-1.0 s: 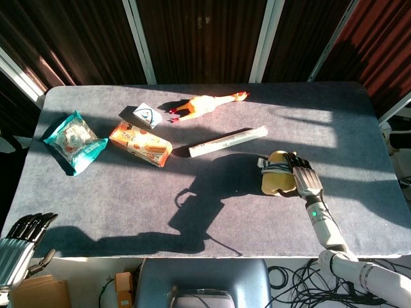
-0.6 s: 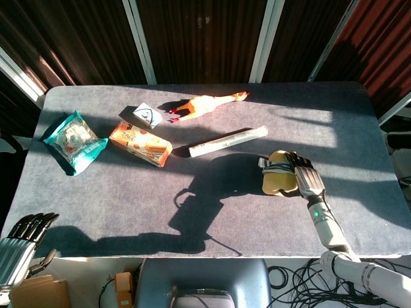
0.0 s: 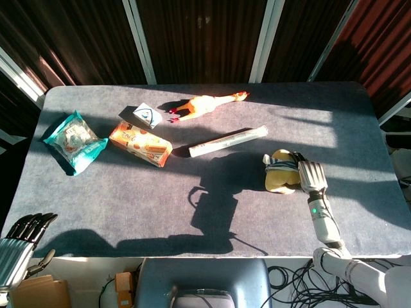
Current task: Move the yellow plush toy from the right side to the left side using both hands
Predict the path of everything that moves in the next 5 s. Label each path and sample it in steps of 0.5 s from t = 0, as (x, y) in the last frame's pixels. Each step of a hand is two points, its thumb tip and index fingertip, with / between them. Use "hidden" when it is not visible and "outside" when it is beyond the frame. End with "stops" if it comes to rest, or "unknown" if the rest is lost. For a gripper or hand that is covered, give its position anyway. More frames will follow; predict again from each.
yellow plush toy: (283, 171) (243, 184) (207, 200) (200, 207) (199, 207) (199, 207) (199, 207) (203, 205) (201, 205) (196, 204) (162, 197)
left robot hand: (53, 250)/(57, 215) (53, 250)/(57, 215) (53, 250)/(57, 215) (54, 251)/(58, 215) (68, 246)/(75, 211) (97, 237)/(111, 203) (159, 234)/(184, 207) (179, 230)/(205, 200) (188, 225)/(205, 196) (185, 224)/(197, 196) (150, 216)/(162, 187)
right robot hand: (287, 186)/(290, 153) (250, 201)/(244, 165) (216, 214)/(202, 181) (216, 223)/(201, 189) (252, 228)/(239, 187) (322, 232)/(318, 187) (335, 227)/(336, 180) (338, 225)/(342, 178) stops

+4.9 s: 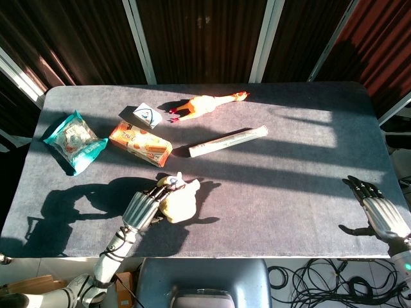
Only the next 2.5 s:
yellow plush toy: (175, 199) (110, 188) (80, 193) (93, 208) (97, 209) (94, 212)
left robot hand: (162, 218)/(175, 189) (100, 208)/(108, 178) (69, 212)/(76, 182) (83, 226)/(91, 197) (84, 227)/(99, 195) (58, 228)/(59, 194)
right robot hand: (338, 226)/(342, 179) (336, 227)/(338, 180) (334, 227)/(336, 182) (333, 228)/(335, 183) (333, 229)/(334, 184) (332, 232)/(332, 186)

